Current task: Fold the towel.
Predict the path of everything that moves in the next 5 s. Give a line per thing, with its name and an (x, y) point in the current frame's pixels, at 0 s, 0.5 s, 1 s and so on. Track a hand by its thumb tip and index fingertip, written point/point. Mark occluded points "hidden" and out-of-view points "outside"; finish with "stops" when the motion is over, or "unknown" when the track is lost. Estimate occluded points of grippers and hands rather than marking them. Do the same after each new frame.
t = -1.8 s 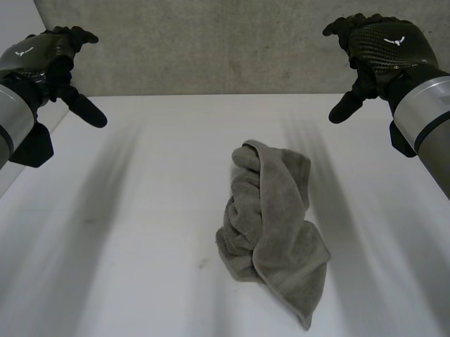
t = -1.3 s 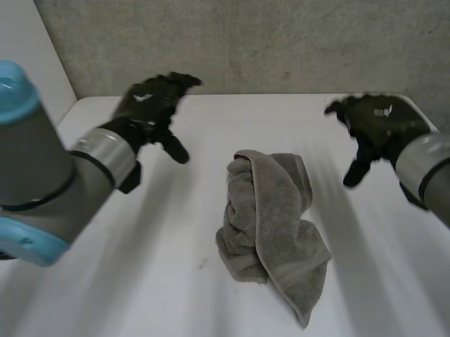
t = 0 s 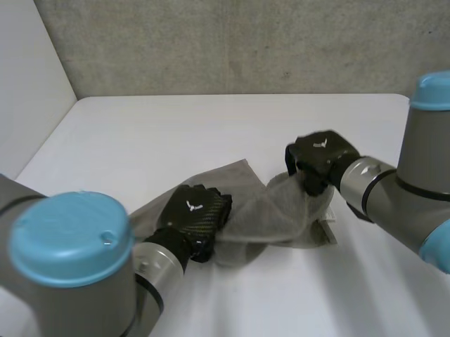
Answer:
gray towel: (236, 214) (233, 219) (230, 223) (228, 226) (228, 226) (242, 189) (246, 215) (248, 208) (250, 193) stops
left robot hand: (204, 258)/(226, 214) (183, 262)/(203, 223) (162, 267)/(179, 231) (148, 272)/(164, 238) (146, 277)/(162, 244) (105, 188)/(125, 157) (107, 195)/(125, 174) (118, 201)/(133, 182) (128, 197)/(140, 176) (132, 182)/(144, 163) (136, 182)/(147, 166)
right robot hand: (313, 192)/(292, 173) (319, 202)/(298, 184) (324, 213)/(305, 194) (328, 218)/(309, 200) (330, 216)/(310, 199) (372, 170)/(349, 146) (371, 194)/(344, 174) (361, 211)/(334, 194) (349, 217)/(323, 193) (335, 220)/(306, 163) (339, 269)/(313, 222)

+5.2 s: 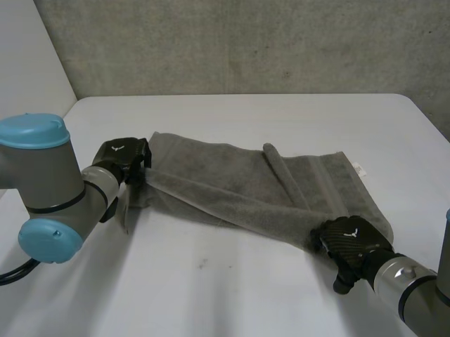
gray towel: (253, 194) (252, 192) (250, 189) (246, 193) (246, 200) (246, 200) (246, 197) (238, 170) (239, 199) (239, 64) (237, 142)
left robot hand: (138, 183)/(148, 166) (137, 185)/(147, 169) (137, 188)/(146, 172) (125, 235)/(139, 216) (130, 266)/(148, 211) (103, 263)/(122, 206) (94, 238)/(107, 213) (42, 165)/(62, 132) (65, 147)/(84, 121) outside (101, 203)/(113, 187)
right robot hand: (340, 289)/(315, 245) (355, 250)/(334, 213) (370, 210)/(354, 181) (406, 194)/(387, 177) (394, 213)/(374, 192) (392, 218)/(373, 196) (395, 214)/(377, 194) (439, 154)/(416, 131) (420, 143)/(396, 121) outside (376, 196)/(359, 181)

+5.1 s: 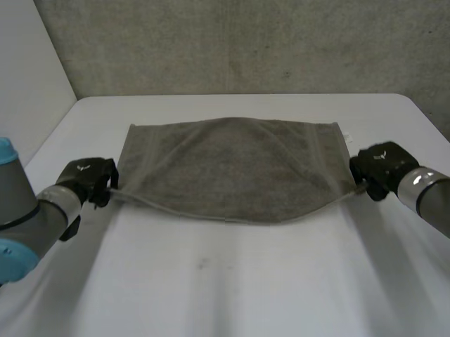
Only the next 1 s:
gray towel: (236, 168) (243, 199) (244, 196)
left robot hand: (101, 203)/(113, 187) (88, 203)/(104, 182) (115, 176)/(129, 141)
right robot hand: (376, 196)/(359, 181) (400, 207)/(379, 190) (373, 174)/(358, 136)

